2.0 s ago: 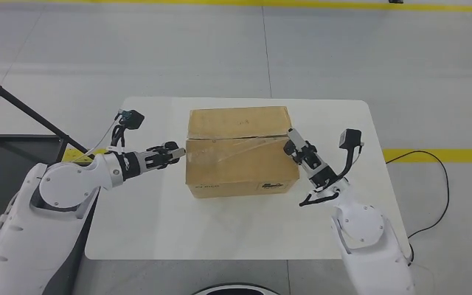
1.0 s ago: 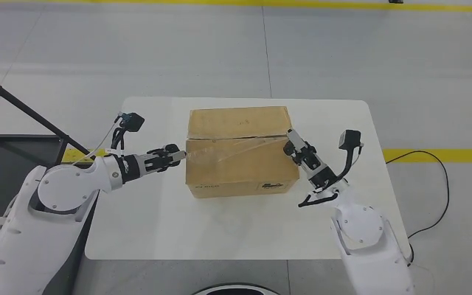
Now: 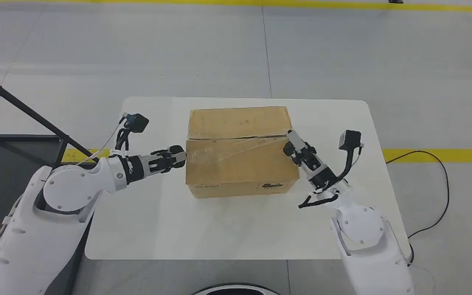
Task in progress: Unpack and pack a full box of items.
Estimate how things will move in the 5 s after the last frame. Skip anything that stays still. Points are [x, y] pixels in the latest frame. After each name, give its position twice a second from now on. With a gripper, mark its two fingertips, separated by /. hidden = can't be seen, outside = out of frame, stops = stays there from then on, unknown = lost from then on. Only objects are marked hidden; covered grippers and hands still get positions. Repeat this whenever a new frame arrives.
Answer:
robot's left gripper: [184, 153]/[189, 154] [185, 153]/[191, 154] [187, 151]/[187, 151] [188, 144]/[188, 144] [186, 141]/[186, 141] [185, 139]/[186, 139] [187, 135]/[187, 135] [185, 134]/[185, 134] [185, 135]/[185, 135] stops
robot's right gripper: [289, 132]/[289, 143] [289, 132]/[289, 143] [289, 132]/[289, 143] [289, 132]/[289, 143] [289, 132]/[289, 143] [289, 132]/[289, 143] [289, 132]/[289, 143] [289, 132]/[289, 143] [291, 129]/[291, 140] [290, 125]/[291, 131] [288, 125]/[288, 125]

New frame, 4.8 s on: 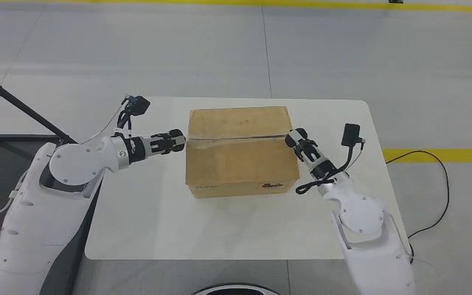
robot's left gripper: [185, 138]/[185, 138] [186, 139]/[186, 139] [185, 139]/[186, 139] [186, 140]/[186, 140] [186, 139]/[186, 139] [172, 140]/[193, 140] [169, 145]/[193, 147] [187, 153]/[197, 154] [191, 151]/[191, 151] [190, 145]/[190, 145] [189, 140]/[190, 140]
robot's right gripper: [289, 129]/[289, 130] [288, 127]/[288, 127] [283, 127]/[283, 127] [276, 127]/[276, 128] [270, 129]/[270, 130] [265, 130]/[265, 130] [265, 130]/[265, 130] [266, 129]/[266, 130] [267, 129]/[267, 129] [269, 127]/[269, 128] [270, 125]/[270, 126]

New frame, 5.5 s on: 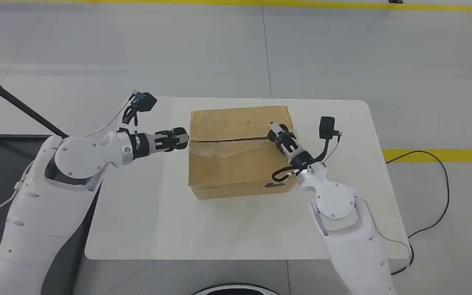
robot's left gripper: [189, 136]/[189, 136] [188, 138]/[188, 138] [177, 148]/[191, 150] [178, 150]/[190, 150] [180, 151]/[191, 151] [181, 153]/[192, 152] [185, 156]/[194, 156] [191, 155]/[191, 155] [191, 148]/[191, 148] [191, 141]/[192, 141] [192, 138]/[192, 138]
robot's right gripper: [270, 121]/[273, 128] [271, 120]/[274, 127] [271, 120]/[274, 127] [270, 120]/[274, 128] [271, 121]/[274, 128] [270, 121]/[274, 128] [271, 121]/[274, 129] [271, 121]/[274, 128] [271, 118]/[277, 132] [274, 115]/[281, 135] [276, 114]/[281, 130]

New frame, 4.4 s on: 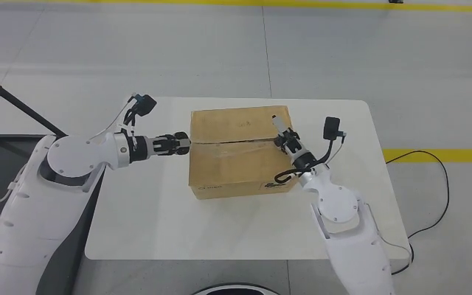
robot's left gripper: [191, 141]/[191, 141] [192, 139]/[192, 139] [188, 135]/[188, 135] [187, 142]/[187, 142] [182, 143]/[190, 142] [167, 144]/[191, 140] [166, 143]/[189, 138] [161, 141]/[184, 136] [155, 141]/[177, 135] stops
robot's right gripper: [273, 116]/[281, 136] [276, 114]/[281, 131] [275, 115]/[277, 120] [275, 119]/[275, 120] [271, 130]/[271, 131] [278, 126]/[278, 126] [273, 128]/[273, 128] [260, 130]/[260, 130] [244, 132]/[244, 133] [232, 135]/[232, 136] [221, 139]/[221, 139]

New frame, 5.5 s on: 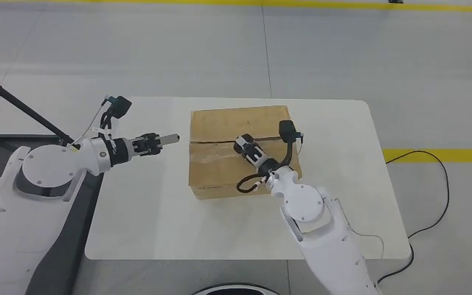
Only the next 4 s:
robot's left gripper: [156, 142]/[179, 137] [154, 142]/[176, 136] [149, 140]/[171, 133] [138, 140]/[158, 131] stops
robot's right gripper: [237, 137]/[237, 137] [224, 143]/[224, 143] [213, 148]/[213, 148] [202, 150]/[202, 150] [195, 152]/[195, 152] [191, 150]/[191, 150] [228, 131]/[228, 131] [301, 127]/[301, 127] [328, 128]/[333, 141]

